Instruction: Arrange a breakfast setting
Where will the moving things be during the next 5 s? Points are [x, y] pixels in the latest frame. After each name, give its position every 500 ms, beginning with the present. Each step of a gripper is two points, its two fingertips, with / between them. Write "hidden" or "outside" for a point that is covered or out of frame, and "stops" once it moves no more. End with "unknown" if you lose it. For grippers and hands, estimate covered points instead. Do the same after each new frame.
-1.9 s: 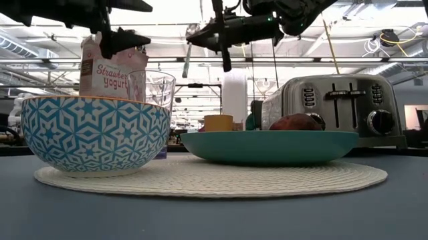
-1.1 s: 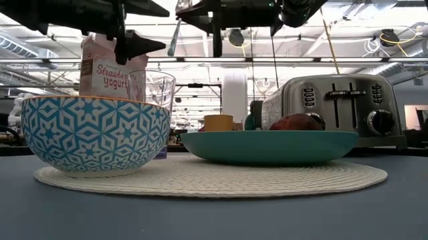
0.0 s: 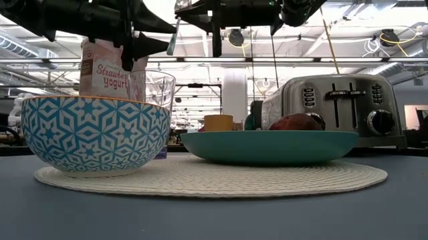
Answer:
spoon with pale handle: [177, 25] [175, 27] [176, 26] [176, 26] [176, 26] [175, 24] [163, 19] [137, 11] [107, 15] [66, 51] [55, 80]
robot's left gripper: [173, 46]/[175, 31] [173, 44]/[175, 32] [174, 41]/[175, 35] [174, 39]/[174, 37] [174, 39]/[174, 36] [174, 38]/[174, 36] [166, 30]/[166, 28] [132, 20]/[132, 17] [100, 19]/[100, 16] [55, 50]/[55, 46] [22, 103]/[25, 98]
robot's right gripper: [176, 16]/[176, 17] [175, 16]/[175, 17] [175, 16]/[175, 17] [175, 16]/[175, 17] [175, 15]/[176, 18] [174, 6]/[176, 22] outside/[177, 21] stops

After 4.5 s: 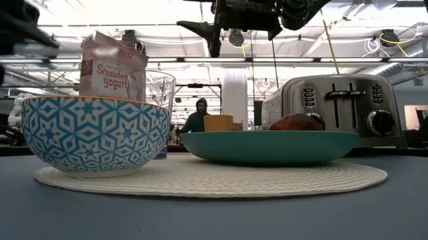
spoon with pale handle: [66, 51] [55, 80] [44, 110] [34, 136] [31, 148] [33, 152] [33, 153] [34, 153] [41, 154] [40, 156] [39, 159]
robot's left gripper: [55, 50]/[55, 46] [22, 103]/[25, 98] [5, 145]/[9, 141] [5, 143]/[9, 138] outside/[5, 143] outside/[7, 154] outside/[8, 152] outside/[9, 152] [11, 162]/[22, 152] outside/[4, 161] outside

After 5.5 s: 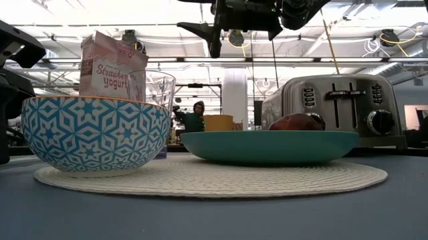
robot's left gripper: outside outside [7, 171]/[21, 160] outside/[36, 136] outside/[17, 41] outside outside outside outside [118, 27]/[116, 18] [107, 43]/[105, 35]
robot's right gripper: [178, 2]/[178, 25] [178, 5]/[178, 27] [178, 5]/[178, 28] [178, 5]/[178, 27] [178, 5]/[178, 28] [178, 6]/[178, 28] [178, 6]/[178, 28] outside outside outside outside

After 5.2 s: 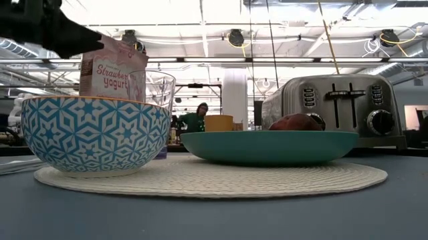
robot's left gripper: [105, 46]/[102, 37] [110, 66]/[108, 59] stops
robot's right gripper: outside outside outside outside/[312, 13] [327, 25]/[317, 41] [329, 27]/[318, 44] [325, 55]/[316, 69] [323, 78]/[316, 90] [328, 81]/[320, 93] [329, 81]/[320, 92] [330, 86]/[321, 97]

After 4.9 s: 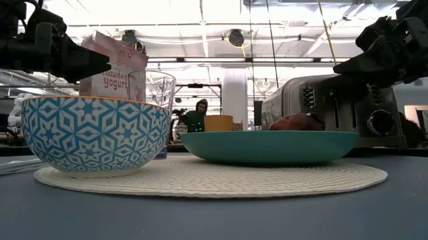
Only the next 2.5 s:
robot's right gripper: [330, 86]/[321, 97] [331, 85]/[322, 96] [336, 74]/[325, 82] [337, 67]/[326, 73] stops

